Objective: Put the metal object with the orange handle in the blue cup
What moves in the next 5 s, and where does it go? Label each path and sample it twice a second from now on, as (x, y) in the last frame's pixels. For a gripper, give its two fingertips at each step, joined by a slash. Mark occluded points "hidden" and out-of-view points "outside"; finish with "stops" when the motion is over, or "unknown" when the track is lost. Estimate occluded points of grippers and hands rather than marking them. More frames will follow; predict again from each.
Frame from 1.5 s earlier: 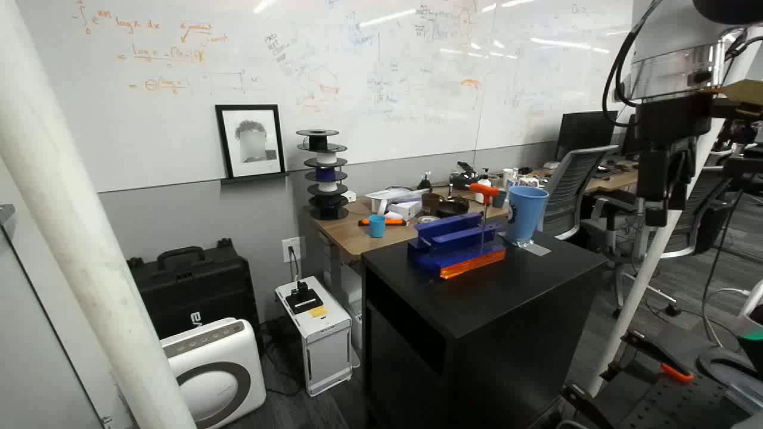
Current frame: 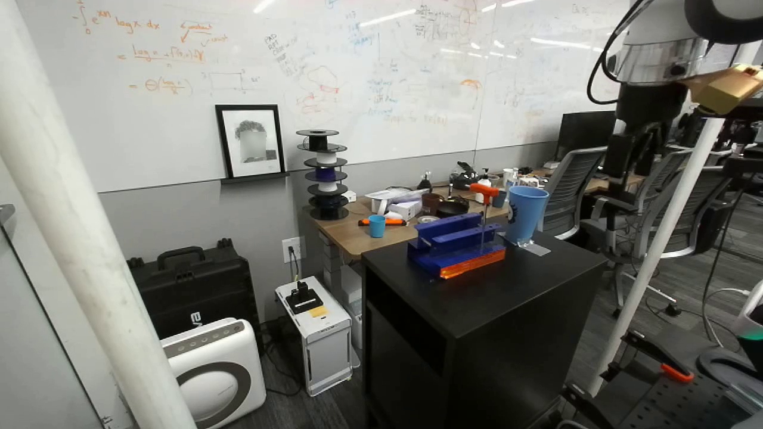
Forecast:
orange T-handle hex key: (484, 214) (484, 214) (484, 214) (484, 214) (484, 214) (484, 214) (484, 214) (487, 209) (491, 204) (494, 194) (497, 168)
gripper: (640, 177)/(616, 196) (581, 156)/(547, 166) (535, 143)/(500, 146) (505, 155)/(469, 157) (508, 171)/(472, 174) (510, 179)/(474, 183) (508, 191)/(477, 195) (499, 199)/(489, 201) (501, 198)/(493, 199) (500, 177)/(492, 178) (500, 150)/(491, 150)

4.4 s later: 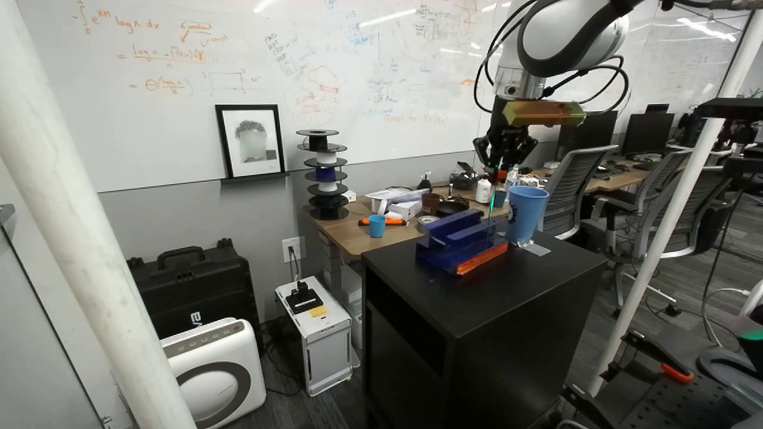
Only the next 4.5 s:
orange T-handle hex key: (494, 199) (496, 173) (499, 148) (535, 138) (549, 141) (534, 155) (534, 178) (534, 202) stops
gripper: (500, 183)/(492, 183) (500, 155)/(492, 155) (506, 131)/(497, 131) (546, 123)/(538, 123) (557, 125)/(548, 126) (542, 140)/(534, 140) (536, 167)/(528, 168) (552, 183)/(532, 184) (568, 161)/(531, 164) (571, 130)/(534, 132)

